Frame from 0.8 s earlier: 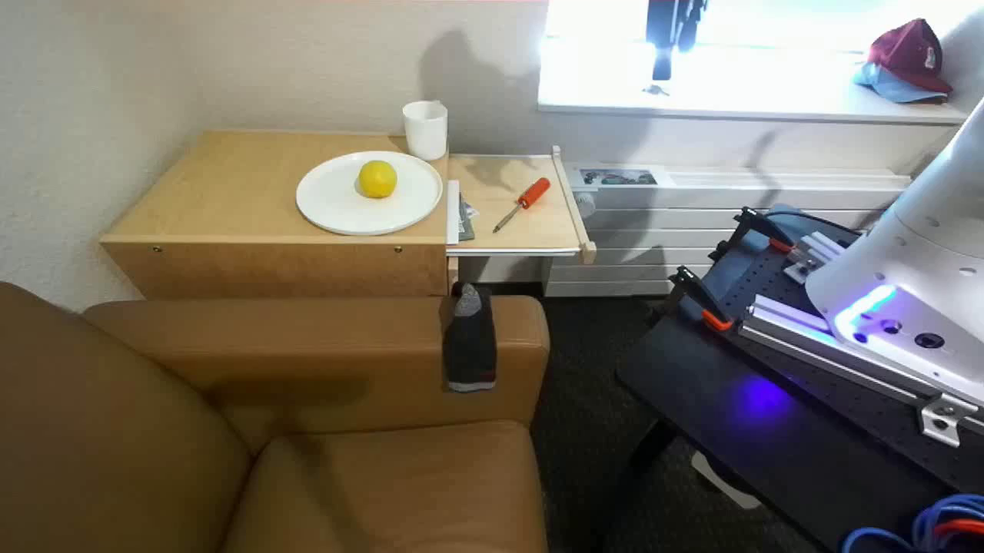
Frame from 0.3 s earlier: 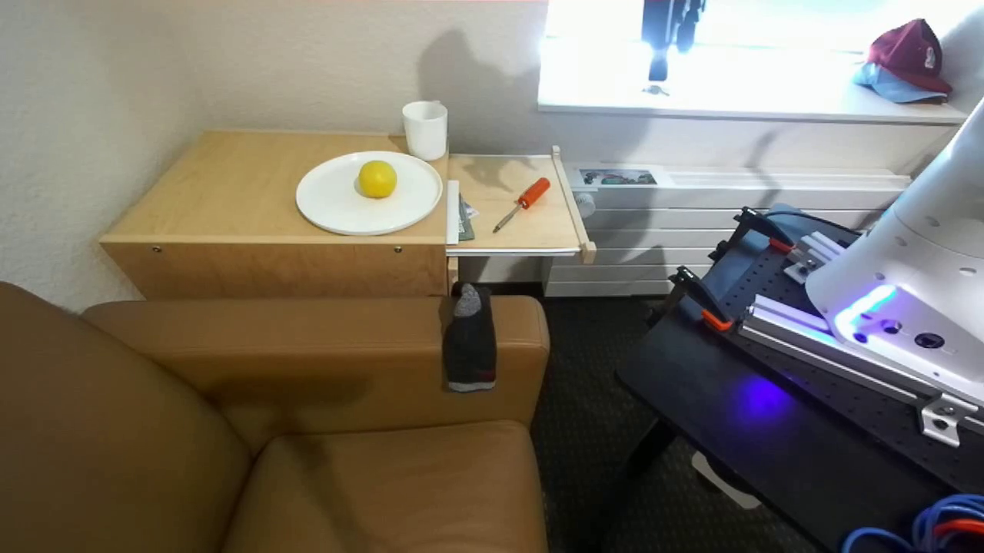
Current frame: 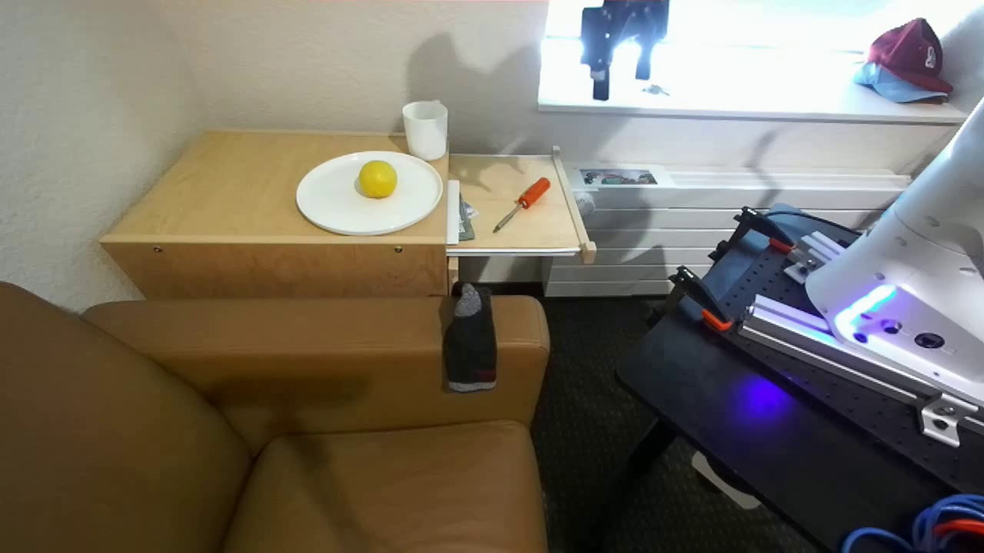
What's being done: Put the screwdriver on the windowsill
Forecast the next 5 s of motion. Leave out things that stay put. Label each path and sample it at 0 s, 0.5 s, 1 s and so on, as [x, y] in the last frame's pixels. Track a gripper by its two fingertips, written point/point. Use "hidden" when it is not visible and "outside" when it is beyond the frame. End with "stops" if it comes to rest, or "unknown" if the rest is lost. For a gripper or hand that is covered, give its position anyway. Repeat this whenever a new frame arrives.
orange-handled screwdriver: [524, 203] [524, 203] [524, 203] [524, 203] [524, 203] [524, 203] [524, 203] [524, 203] [526, 206] [557, 189] [649, 167]
gripper: [639, 77]/[603, 96] [594, 137]/[547, 149] [587, 148]/[538, 157] [574, 159]/[526, 157] [578, 173]/[536, 166] [572, 182]/[531, 175] [556, 200]/[519, 190] [549, 205]/[523, 198] [544, 203]/[531, 199] [575, 189]/[562, 184] [661, 173]/[649, 167]

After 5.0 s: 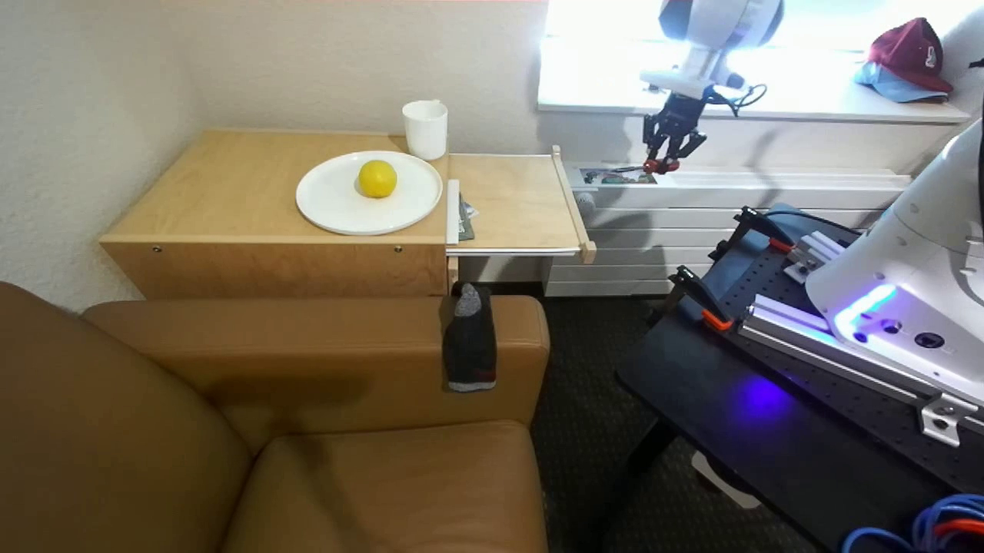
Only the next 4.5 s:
orange-handled screwdriver: [649, 167] [654, 147] [671, 119] [710, 79] [696, 73] [658, 56] [625, 74] [626, 83] stops
gripper: [661, 173]/[649, 167] [677, 153]/[665, 146] [682, 123]/[674, 116] [719, 79]/[712, 73] [697, 80]/[694, 75] [659, 58]/[660, 53] [623, 79]/[626, 74] [624, 93]/[629, 88] [625, 92]/[632, 88] [622, 90]/[636, 82]

